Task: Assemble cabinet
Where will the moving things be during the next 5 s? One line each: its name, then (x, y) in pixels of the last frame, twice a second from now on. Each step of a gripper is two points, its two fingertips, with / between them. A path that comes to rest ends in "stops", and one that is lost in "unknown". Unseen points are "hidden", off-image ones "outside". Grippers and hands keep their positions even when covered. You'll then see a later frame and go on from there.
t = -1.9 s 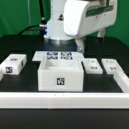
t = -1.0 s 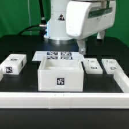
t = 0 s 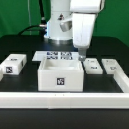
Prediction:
white cabinet body: (61, 74) (61, 74) (61, 74) (61, 74) (61, 74) (61, 74) (61, 74) (62, 76) (63, 79) (70, 80) (82, 81)
gripper: (82, 59)/(84, 51) (79, 61)/(79, 51) (75, 59)/(75, 51) (71, 61)/(72, 52) (67, 65)/(69, 57) (68, 70)/(70, 60) (69, 66)/(69, 63) (69, 65)/(69, 65) (68, 67)/(68, 67) (71, 70)/(71, 69) (91, 72)/(91, 72)

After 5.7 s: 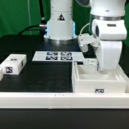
white cabinet body: (98, 82) (104, 83) stops
white cabinet door with handle: (112, 67) hidden hidden hidden (112, 67) (112, 67) (112, 67) (112, 67) (112, 67) (110, 62) (108, 58)
gripper: (100, 71)/(100, 71) (105, 71)/(105, 71) (107, 75)/(103, 67) (108, 78)/(102, 65) (110, 59)/(104, 50) (113, 55)/(108, 46) (117, 57)/(111, 50) (115, 63)/(110, 56) (112, 68)/(108, 60) (110, 65)/(110, 64) (109, 63)/(109, 62)

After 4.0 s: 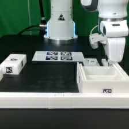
white cabinet door with handle: (112, 67) (110, 62) (108, 58) (106, 55) (104, 55) (103, 56) (103, 57) (103, 58) (104, 58) (104, 59) (104, 59)
gripper: (112, 68)/(108, 60) (110, 65)/(110, 64) (109, 63)/(109, 62) (101, 51)/(101, 51) (101, 53)/(101, 52) (100, 53)/(100, 53) (100, 54)/(100, 54) (100, 55)/(100, 55) (101, 55)/(100, 55) (100, 56)/(100, 55) (101, 57)/(101, 56)

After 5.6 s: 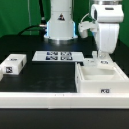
white cabinet door with handle: (104, 60) (105, 63) (106, 68) (109, 72) (110, 74) stops
gripper: (101, 58)/(101, 57) (101, 61)/(101, 60) (102, 65)/(101, 64) (106, 71)/(105, 70) (107, 74)/(104, 67) (109, 77)/(103, 65) (109, 64)/(103, 54) (106, 58)/(101, 50) (102, 57)/(97, 50) (99, 57)/(95, 50) (95, 63)/(92, 54)

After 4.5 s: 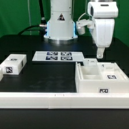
white cabinet door with handle: (93, 66) (93, 66) (93, 66) (93, 66) (93, 67) (92, 60) (88, 55) (85, 54) (86, 56) (86, 57) (86, 58)
gripper: (99, 57)/(95, 50) (95, 63)/(92, 54) (95, 67)/(92, 57) (94, 65)/(93, 61) (94, 63)/(93, 62) (93, 57)/(93, 57) (86, 48)/(86, 47) (87, 50)/(87, 49) (88, 51)/(87, 50) (87, 53)/(87, 52) (87, 53)/(87, 52)

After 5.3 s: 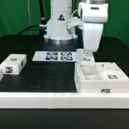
white cabinet door with handle: (86, 58) (86, 58) (86, 58) (86, 59) (85, 59) (86, 61) (87, 64) (88, 67) (90, 72) stops
gripper: (87, 53)/(87, 52) (87, 53)/(87, 52) (87, 54)/(87, 53) (86, 54)/(86, 53) (86, 54)/(86, 53) (86, 58)/(86, 57) (86, 58)/(86, 57) (88, 62)/(87, 61) (90, 67)/(90, 66) (91, 67)/(90, 66) (93, 73)/(88, 62)

